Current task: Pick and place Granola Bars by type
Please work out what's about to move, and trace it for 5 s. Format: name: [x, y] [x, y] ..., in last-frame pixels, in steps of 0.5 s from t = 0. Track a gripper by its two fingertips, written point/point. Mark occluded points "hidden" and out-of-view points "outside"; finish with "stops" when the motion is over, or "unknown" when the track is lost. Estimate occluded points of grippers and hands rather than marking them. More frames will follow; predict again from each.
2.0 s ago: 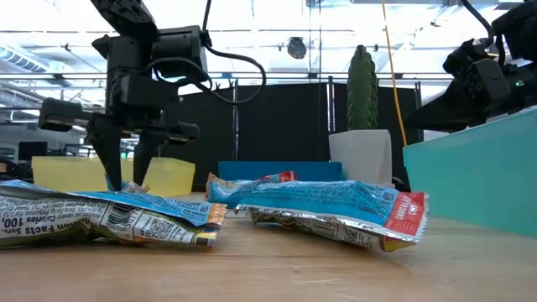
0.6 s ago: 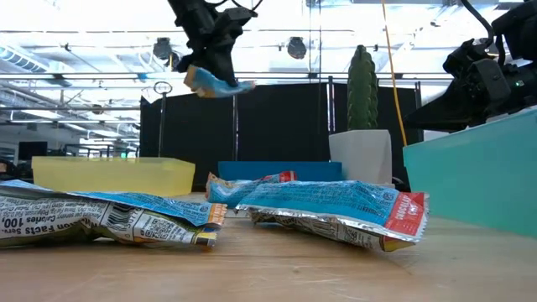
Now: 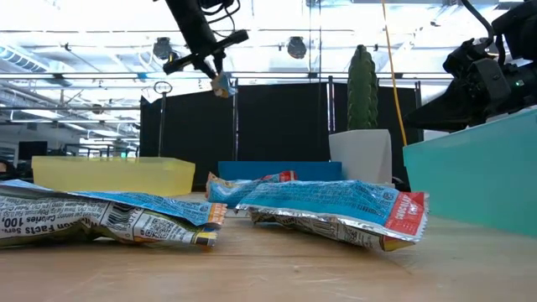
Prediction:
blue and orange granola bar: [222, 85] [240, 115] [245, 143] hidden hidden hidden hidden hidden hidden hidden hidden
robot's left gripper: [226, 90]/[226, 90] [241, 119]/[241, 119] [245, 147]/[245, 147] [245, 166]/[245, 166] [242, 174]/[245, 173] [239, 172]/[249, 170] [271, 157]/[290, 147] [268, 131]/[290, 116] [260, 80]/[276, 63] [258, 29]/[265, 9] outside

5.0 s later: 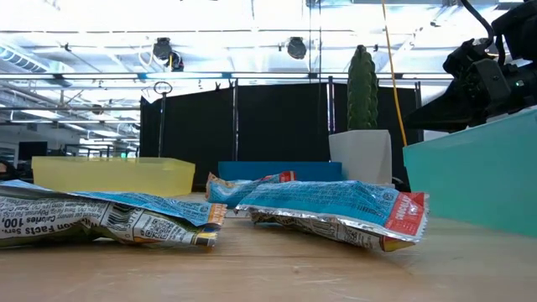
blue and orange granola bar: [84, 216] [84, 216] [84, 216] [84, 216] [84, 216] [84, 216] [84, 216] [87, 216] [94, 216] [99, 215] [102, 167]
robot's left gripper: outside outside outside outside [153, 4]/outside [137, 45]/outside [101, 179]/outside [87, 233]/outside [82, 236]/[8, 260] [93, 235]/[52, 246] [96, 219]/[75, 219]

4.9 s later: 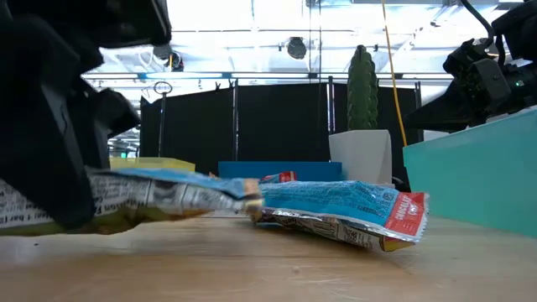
blue and orange granola bar: [111, 199] [67, 39] hidden hidden hidden hidden [261, 16] [263, 55] [268, 94] [274, 124] [276, 142]
robot's left gripper: [101, 224]/[80, 225] [26, 109]/[10, 105] outside outside outside outside [262, 14]/[263, 14] [264, 53]/[265, 53] [272, 101]/[273, 101] [278, 129]/[280, 129] [284, 156]/[286, 155]

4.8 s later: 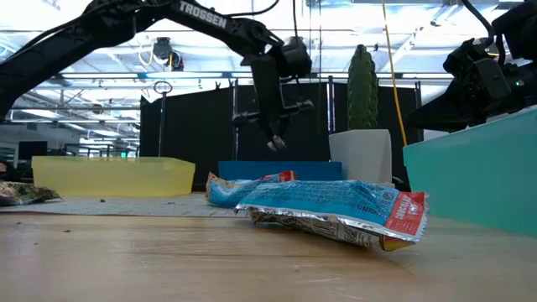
robot's left gripper: [279, 145]/[280, 144] [282, 170]/[283, 170] [281, 174]/[282, 173] [282, 176]/[283, 176] [283, 174]/[288, 173] [282, 174]/[288, 172] [283, 173]/[292, 171] [284, 172]/[298, 167] [270, 146]/[284, 142] [264, 102]/[276, 99] [248, 51]/[257, 45]

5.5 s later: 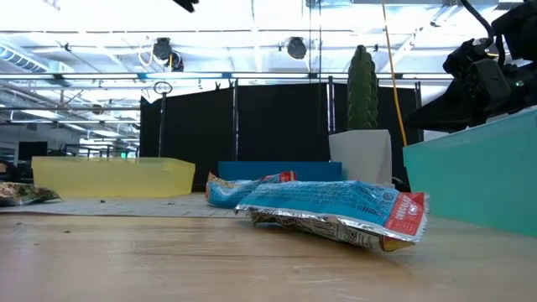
green and orange granola bar: [20, 194] [20, 194] [20, 194] [20, 194] [20, 194] [18, 192] [18, 191] [20, 190] [79, 157] [141, 106] [191, 64]
robot's left gripper: [195, 14]/[199, 5] [137, 10]/outside [74, 85]/[81, 80] [46, 130]/[70, 132] [37, 168]/[68, 168] [10, 195]/[46, 197] [23, 201]/[47, 201] [37, 199]/[48, 199] [96, 169]/[100, 168] [156, 113]/[159, 112] [207, 62]/[209, 61]

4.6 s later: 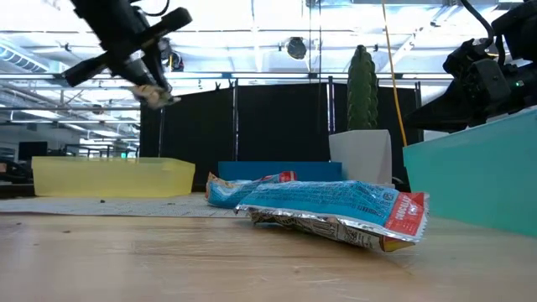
green and orange granola bar: [153, 96] [200, 56] [237, 63] [258, 91] [262, 126] [267, 149] [268, 154] [271, 159] [272, 160] hidden hidden
robot's left gripper: [167, 103]/[170, 101] [214, 57]/[216, 56] [241, 65]/[243, 64] [262, 92]/[264, 91] [264, 126]/[265, 126] [270, 150]/[271, 150] [272, 148]/[273, 147] [274, 158]/[275, 158] [275, 160]/[277, 159] [275, 167]/[276, 166] [275, 167]/[279, 165]

